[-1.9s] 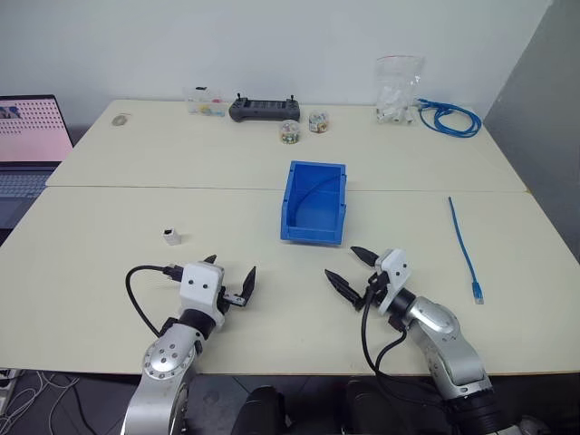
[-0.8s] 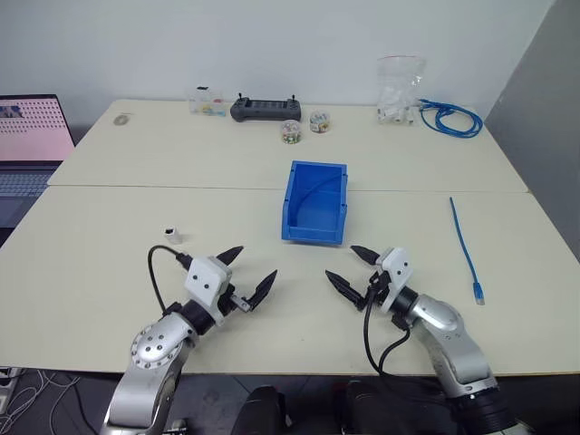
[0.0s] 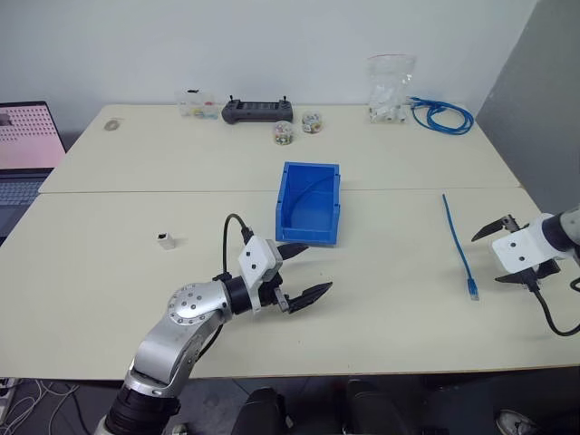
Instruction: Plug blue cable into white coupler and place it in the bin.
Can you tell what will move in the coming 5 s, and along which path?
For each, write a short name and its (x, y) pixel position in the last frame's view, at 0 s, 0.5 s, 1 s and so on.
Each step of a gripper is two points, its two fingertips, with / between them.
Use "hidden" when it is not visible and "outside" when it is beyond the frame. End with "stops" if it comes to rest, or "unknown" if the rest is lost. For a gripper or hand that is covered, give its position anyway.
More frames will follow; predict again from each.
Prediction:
short blue cable: (464, 251) (463, 251) (449, 255) (404, 281) (330, 295) (325, 292) stops
left gripper: (309, 246)/(333, 282) (306, 246)/(331, 281) (298, 250)/(321, 285) (258, 267)/(278, 303) (228, 271)/(248, 305) (229, 270)/(248, 304) (246, 266)/(262, 300) (242, 269)/(258, 305) (241, 275)/(256, 309) (234, 275)/(251, 309) (233, 277)/(249, 311)
right gripper: (471, 240)/(495, 279) (455, 269)/(484, 295) (446, 283)/(456, 292) (358, 290)/(361, 297) (280, 287)/(278, 295) (276, 272)/(274, 297) (304, 255)/(293, 291) (310, 258)/(297, 292) (310, 259)/(297, 293) (299, 255)/(280, 286) (293, 251)/(274, 281)

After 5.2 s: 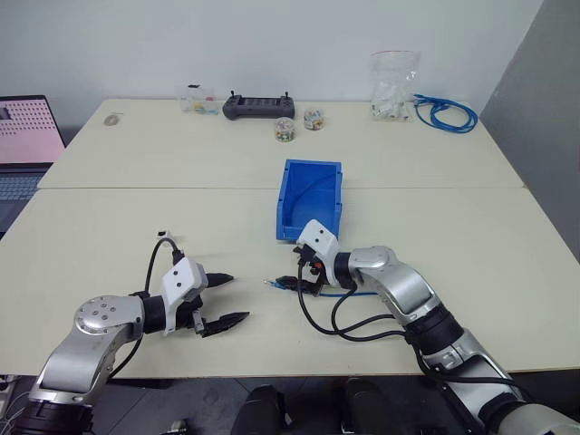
left gripper: (234, 277)/(250, 313) (234, 280)/(248, 315) (234, 276)/(249, 312) (237, 276)/(251, 312) (240, 276)/(254, 312) (241, 276)/(256, 312) (241, 276)/(256, 313) (242, 276)/(257, 312) (243, 274)/(258, 310) stops
right gripper: (293, 250)/(275, 279) (286, 258)/(273, 294) (289, 255)/(274, 288) (285, 256)/(271, 290) (286, 256)/(273, 289) (285, 251)/(270, 285) (288, 248)/(274, 280) (295, 245)/(280, 278) (294, 256)/(279, 289) (293, 254)/(278, 287) (309, 265)/(299, 302)

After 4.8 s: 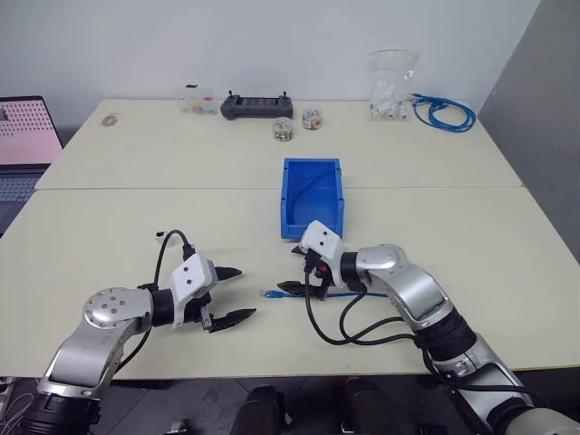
short blue cable: (318, 295) (318, 295) (322, 293) (326, 292) (388, 242) (414, 199) (416, 202) (416, 202) (417, 202) (424, 198) (428, 197)
left gripper: (242, 272)/(256, 309) (250, 273)/(260, 312) (263, 282)/(268, 308) (275, 291)/(277, 304) (314, 256)/(315, 266) (325, 244)/(328, 250) (324, 244)/(327, 251) (323, 243)/(326, 253) (322, 242)/(325, 255) (285, 243)/(300, 260) (183, 252)/(225, 260)
right gripper: (291, 251)/(276, 285) (337, 286)/(333, 329) (344, 288)/(340, 333) (351, 290)/(346, 337) (363, 304)/(356, 352) (353, 244)/(341, 274) (330, 223)/(323, 245) (328, 227)/(323, 242) (327, 230)/(323, 239) (337, 227)/(334, 233) (345, 227)/(342, 233)

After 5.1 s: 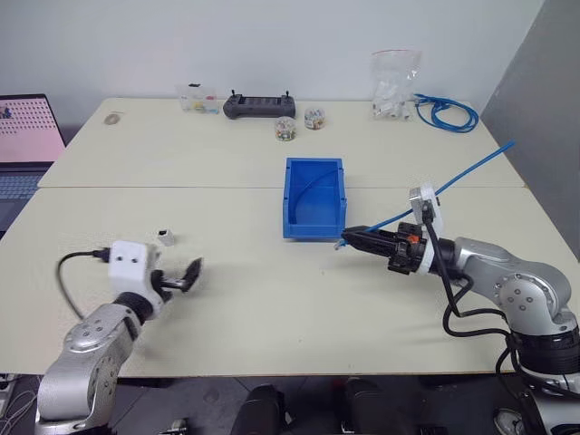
short blue cable: (426, 198) (419, 196) (418, 195) (417, 204) (419, 217) (384, 224) (355, 226) (345, 227) (339, 228) (331, 227) (330, 233)
white coupler: (169, 237) (169, 237) (169, 237) (205, 247) (265, 275) (292, 291) (299, 295) (299, 296) (299, 296) (299, 298) (297, 301)
left gripper: (150, 256)/(200, 258) (138, 241)/(185, 240) (152, 235)/(190, 233) (200, 244)/(223, 249) (271, 274)/(277, 285) (300, 292)/(301, 306) (307, 296)/(307, 310) (307, 296)/(308, 310) (307, 296)/(308, 310) (307, 298)/(308, 312) (305, 301)/(305, 314)
right gripper: (343, 229)/(341, 235) (337, 228)/(334, 234) (336, 228)/(333, 234) (336, 241)/(333, 247) (336, 258)/(333, 265) (313, 270)/(312, 277) (298, 276)/(298, 284) (295, 280)/(295, 288) (294, 285)/(295, 292) (294, 286)/(296, 294) (293, 290)/(295, 297)

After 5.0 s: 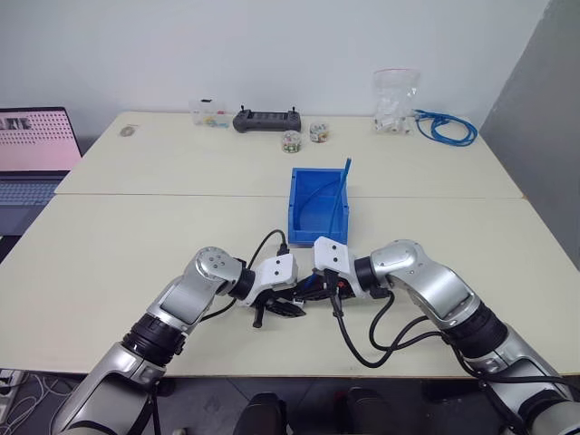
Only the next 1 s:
short blue cable: (330, 233) (361, 196) (401, 149)
white coupler: (297, 301) (300, 260) (304, 210)
left gripper: (305, 301)/(305, 314) (284, 261)/(294, 283) (256, 210)/(279, 244)
right gripper: (293, 290)/(295, 297) (303, 245)/(303, 252) (315, 190)/(313, 195)

